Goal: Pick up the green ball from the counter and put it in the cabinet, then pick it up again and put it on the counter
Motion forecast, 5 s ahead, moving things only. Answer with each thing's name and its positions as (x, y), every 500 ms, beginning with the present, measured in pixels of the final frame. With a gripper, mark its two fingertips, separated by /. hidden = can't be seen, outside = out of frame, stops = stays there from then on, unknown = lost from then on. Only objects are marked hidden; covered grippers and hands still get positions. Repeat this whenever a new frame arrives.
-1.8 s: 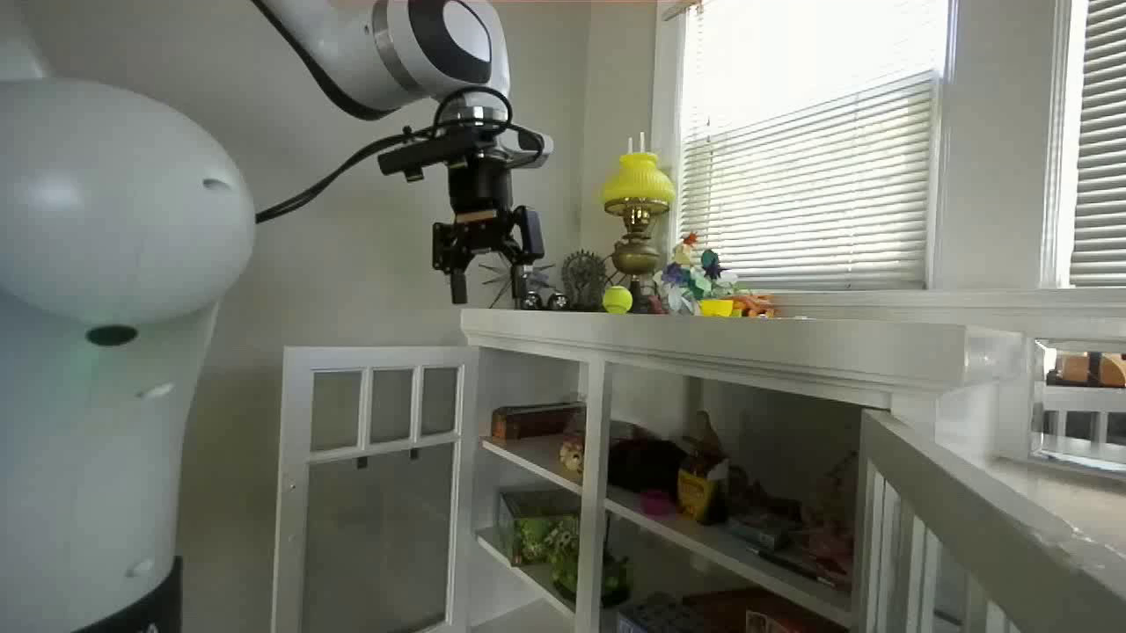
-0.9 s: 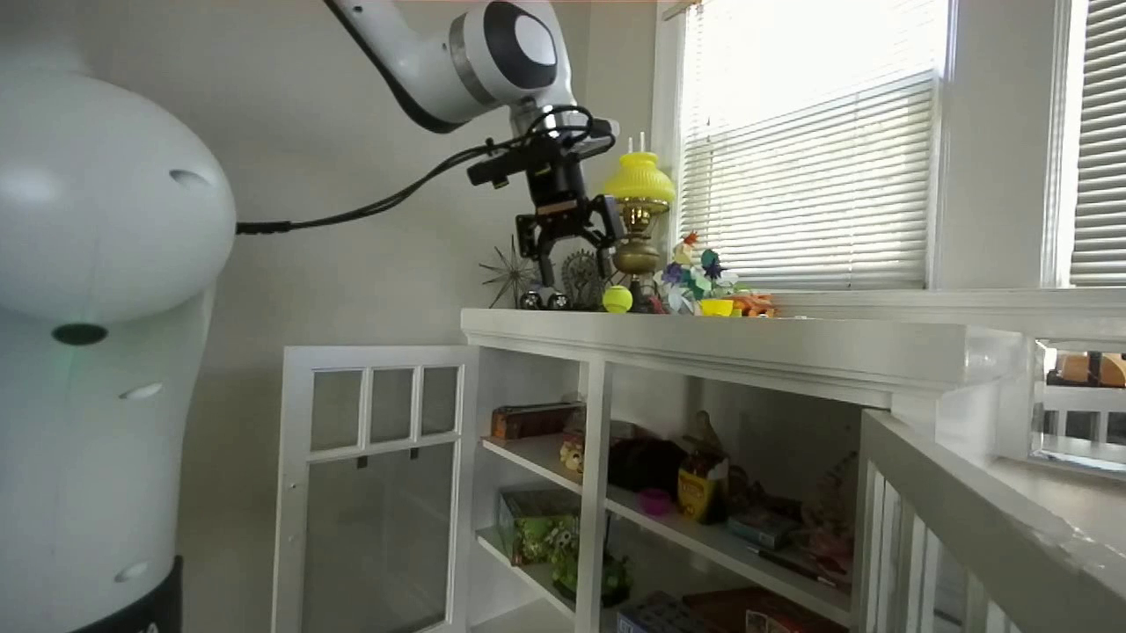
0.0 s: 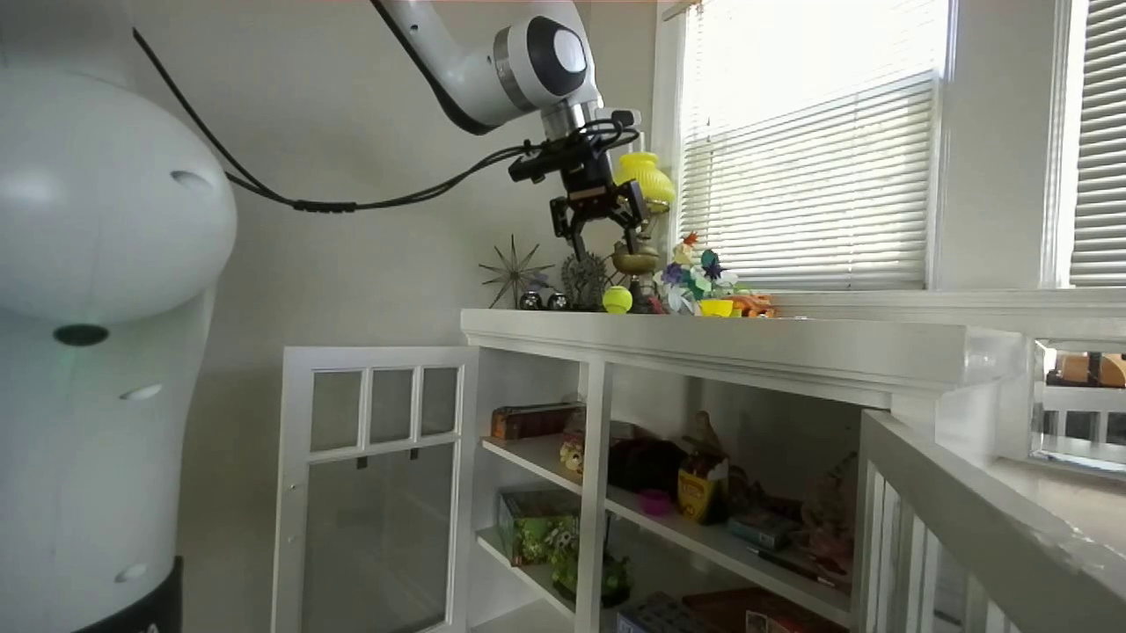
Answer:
green tennis ball: (617, 301) (617, 301) (617, 301) (617, 301) (617, 301) (617, 301) (620, 301) (613, 292) (577, 273) (536, 283) (527, 321)
gripper: (633, 253)/(586, 259) (642, 252)/(596, 258) (641, 254)/(598, 260) (636, 273)/(596, 277) (635, 280)/(596, 284) (637, 287)/(598, 291) (639, 293)/(600, 297) (631, 297)/(605, 299) (590, 264)/(564, 265) (550, 278)/(522, 277) (542, 319)/(515, 320)

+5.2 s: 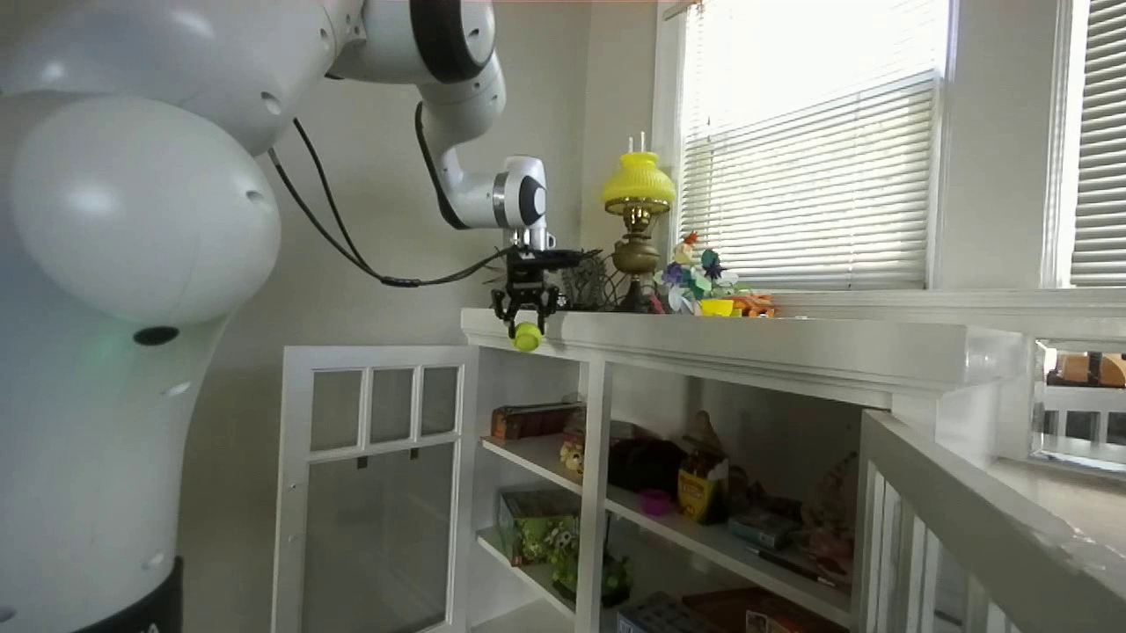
green tennis ball: (526, 338) (520, 357) (513, 365) (506, 370) (496, 382) (483, 391) (482, 397) (482, 397) (482, 398) (484, 405) (489, 417)
gripper: (541, 332)/(515, 336) (532, 352)/(509, 359) (520, 363)/(498, 371) (510, 363)/(493, 375) (506, 373)/(492, 388) (489, 382)/(475, 397) (488, 387)/(473, 402) (488, 387)/(473, 402) (488, 387)/(473, 402) (491, 397)/(474, 413) (486, 420)/(467, 435)

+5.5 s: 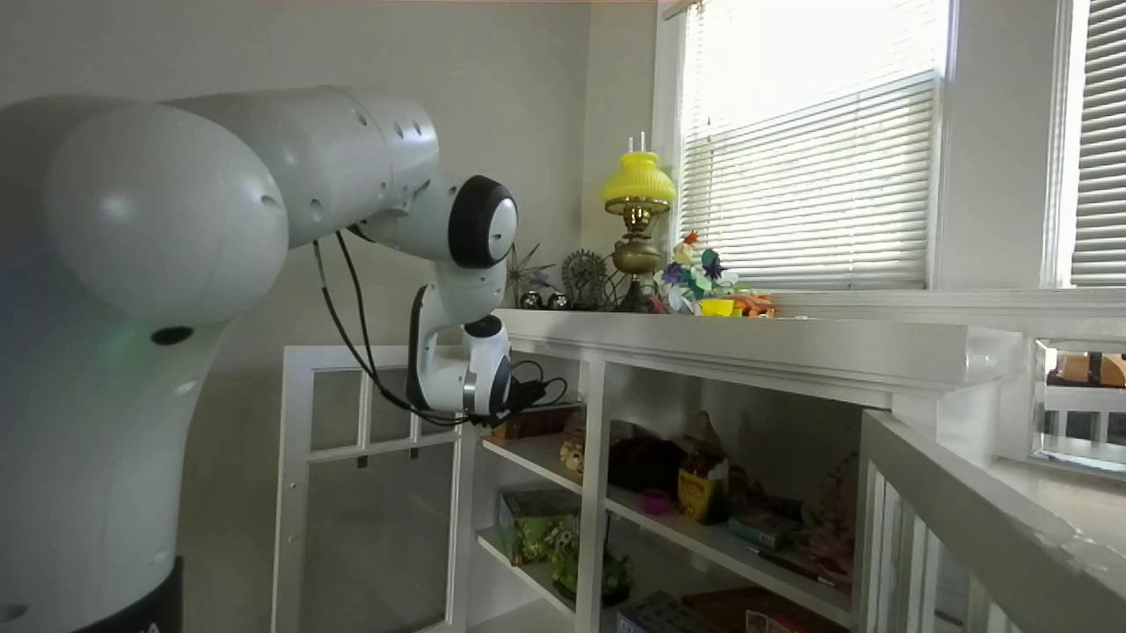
green tennis ball: (494, 427) hidden hidden hidden hidden hidden hidden (463, 459) (448, 469) (421, 476) (396, 473)
gripper: (502, 409)/(482, 423) (522, 414)/(502, 427) (520, 412)/(500, 423) (526, 407)/(506, 418) (530, 408)/(510, 419) (527, 408)/(507, 420) (507, 418)/(487, 429) (480, 441)/(460, 452) (458, 462)/(438, 475) (431, 468)/(411, 481) (407, 465)/(385, 476)

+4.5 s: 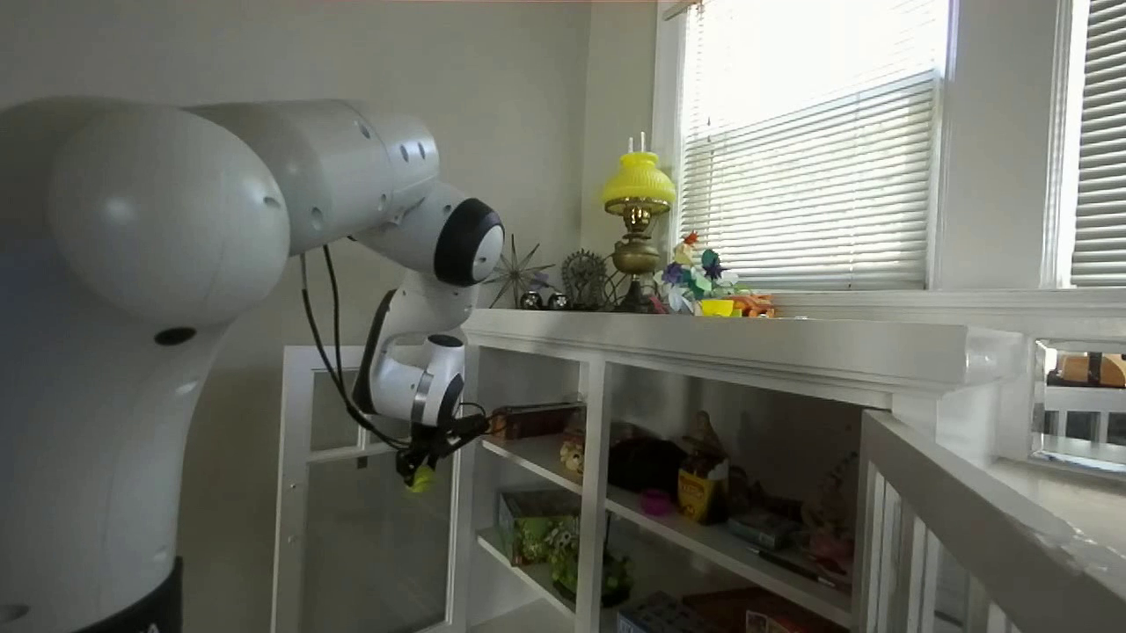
green tennis ball: (419, 477) (394, 473) (384, 440) (422, 377) (464, 329) (494, 300) (547, 274) (606, 251) (676, 216) (741, 179) (751, 172)
gripper: (429, 468)/(409, 481) (405, 465)/(384, 475) (398, 430)/(372, 436) (435, 372)/(406, 377) (481, 328)/(451, 331) (508, 294)/(475, 298) (562, 270)/(527, 277) (624, 242)/(587, 253) (697, 209)/(655, 222) (769, 170)/(720, 185) (774, 168)/(725, 184)

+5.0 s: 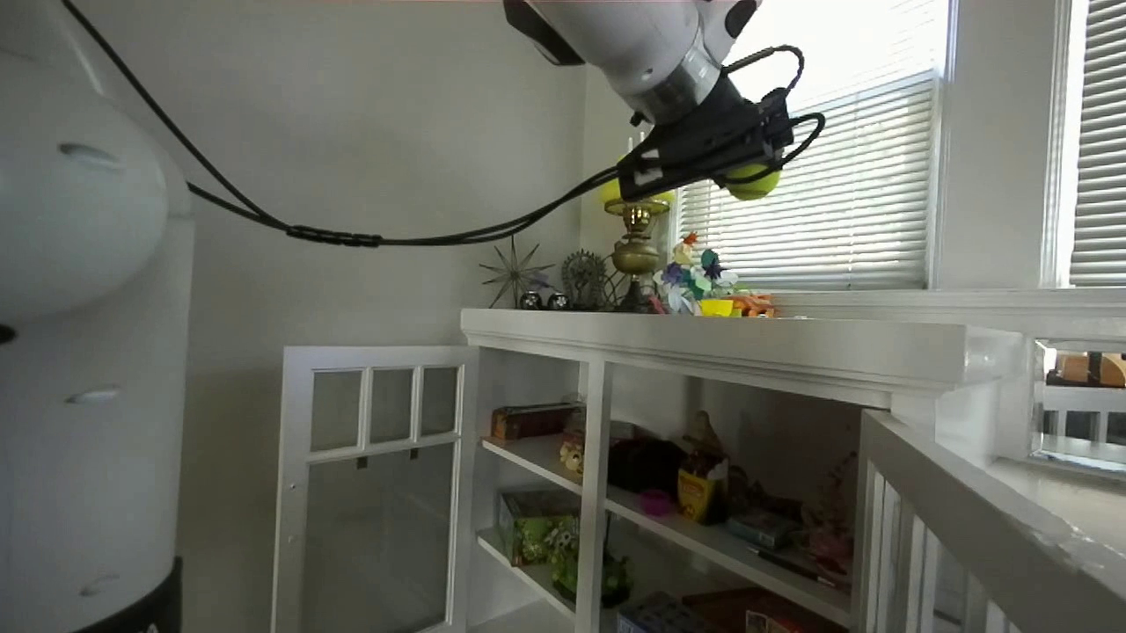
green tennis ball: (751, 172) (751, 176) (762, 197) (798, 221) (831, 240) (856, 255) (866, 274) (869, 292) (867, 298) stops
gripper: (774, 168)/(725, 184) (774, 171)/(724, 186) (783, 198)/(735, 208) (822, 226)/(773, 228) (854, 245)/(805, 245) (878, 259)/(828, 259) (888, 276)/(838, 278) (888, 297)/(839, 298) (889, 301)/(837, 301) (891, 252)/(821, 259) (806, 272)/(741, 279)

